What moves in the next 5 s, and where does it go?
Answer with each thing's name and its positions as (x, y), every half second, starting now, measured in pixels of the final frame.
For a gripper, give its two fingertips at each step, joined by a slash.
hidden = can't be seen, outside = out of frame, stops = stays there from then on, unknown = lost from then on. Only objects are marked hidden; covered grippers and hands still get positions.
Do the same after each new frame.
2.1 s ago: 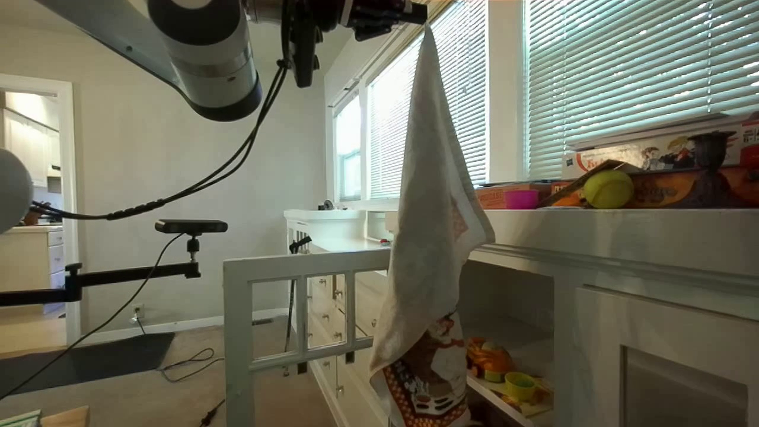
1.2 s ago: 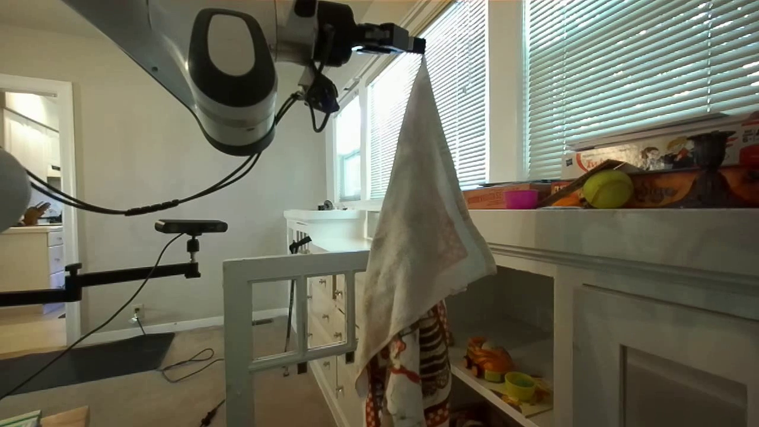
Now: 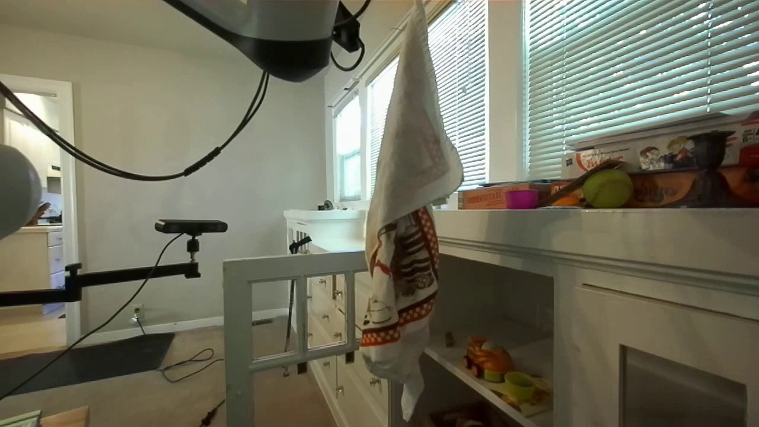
white printed kitchen towel: (408, 204) (424, 205) (426, 184) (412, 156) (433, 132) (439, 124) (422, 129) (456, 140) (476, 158) (501, 176) (504, 173)

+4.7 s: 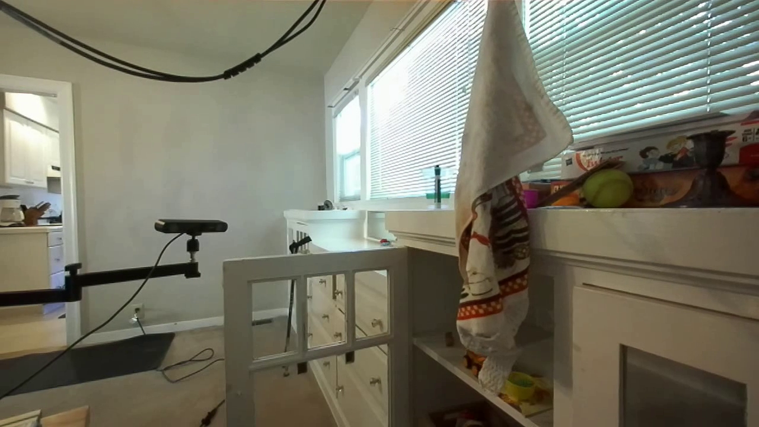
white printed kitchen towel: (503, 176) (505, 172) (504, 185) (486, 203) (468, 221) (474, 221) (479, 222) (487, 229) (513, 212) (544, 188) (553, 170)

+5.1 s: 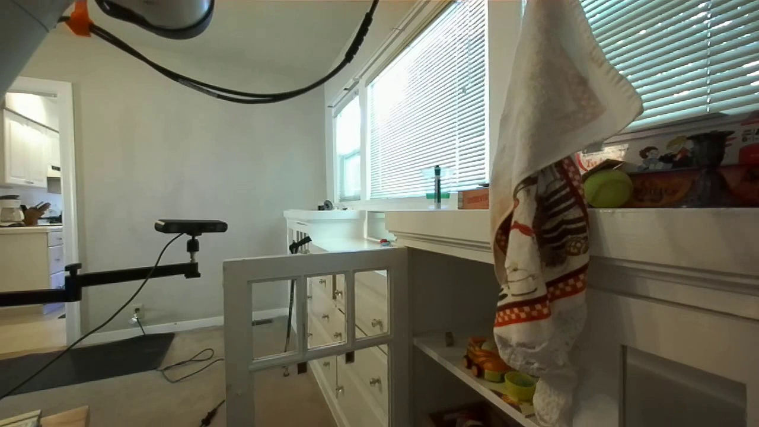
white printed kitchen towel: (554, 167) (536, 173) (523, 184) (511, 197) (498, 209) (500, 208) (495, 234) (489, 250) (489, 221) (476, 176) (473, 139)
gripper: outside outside outside (534, 29)/(534, 29) (537, 28)/(537, 29) (549, 38)/(549, 38) (551, 77)/(550, 77) (548, 91)/(547, 91) (529, 47)/(529, 47) outside outside

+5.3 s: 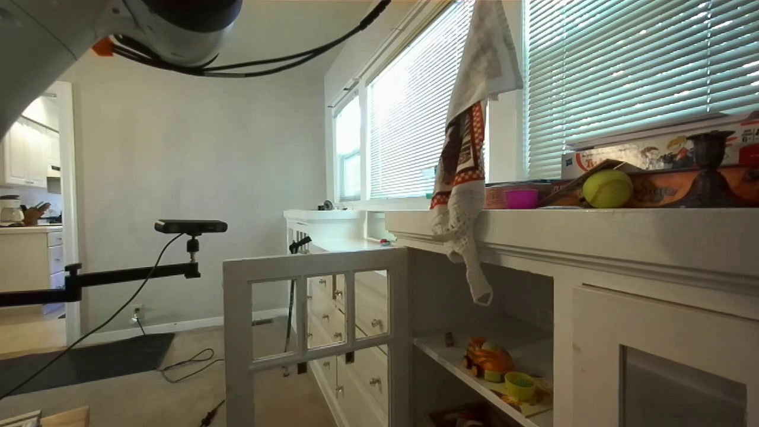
white printed kitchen towel: (471, 120) (467, 96) (463, 71) (450, 52) (434, 39) (438, 39) (494, 36) (542, 49) (543, 121) (529, 170) (509, 186)

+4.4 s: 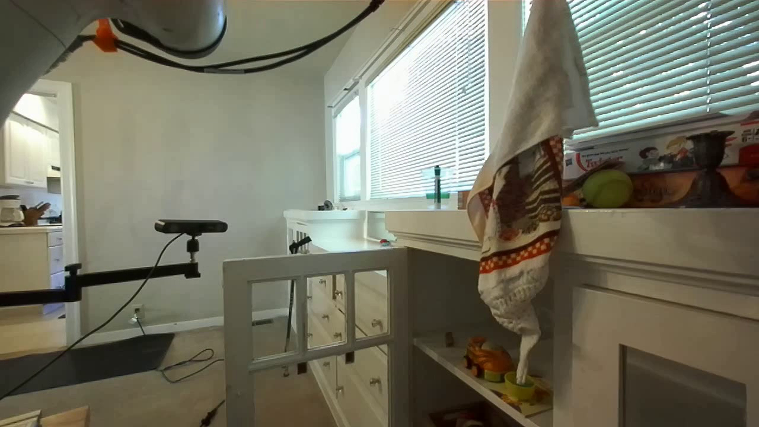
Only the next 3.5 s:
white printed kitchen towel: (533, 167) (513, 183) (493, 199) (473, 242) hidden hidden hidden hidden
gripper: outside outside (504, 14)/(504, 14) (490, 23)/(490, 24) (500, 13)/(480, 24) outside/(475, 14) outside/(489, 18) (513, 6)/(476, 31)

